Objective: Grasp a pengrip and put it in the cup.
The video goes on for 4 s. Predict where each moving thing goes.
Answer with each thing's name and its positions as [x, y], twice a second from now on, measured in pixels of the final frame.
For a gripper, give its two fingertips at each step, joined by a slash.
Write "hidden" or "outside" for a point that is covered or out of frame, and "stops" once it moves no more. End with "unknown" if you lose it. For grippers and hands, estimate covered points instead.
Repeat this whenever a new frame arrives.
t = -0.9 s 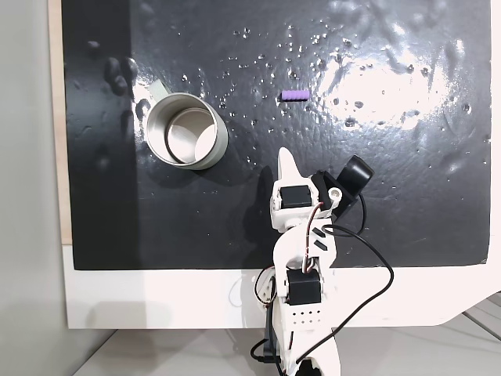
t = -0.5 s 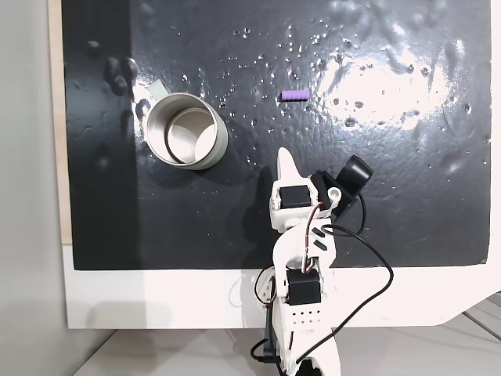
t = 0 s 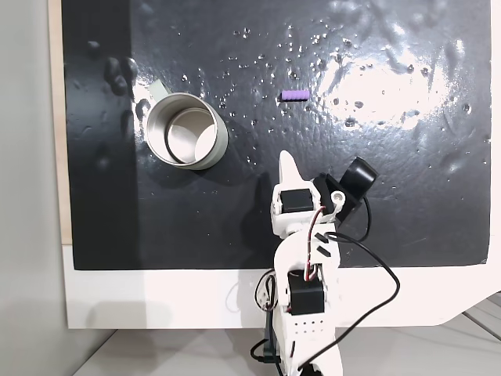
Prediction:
gripper: [290, 154]/[290, 154] [295, 129]/[296, 123] [296, 112]/[307, 76] [303, 119]/[315, 87] [291, 112]/[300, 80] [290, 116]/[290, 115] [305, 86]/[305, 84] [221, 104]/[221, 102] [171, 124]/[170, 123]

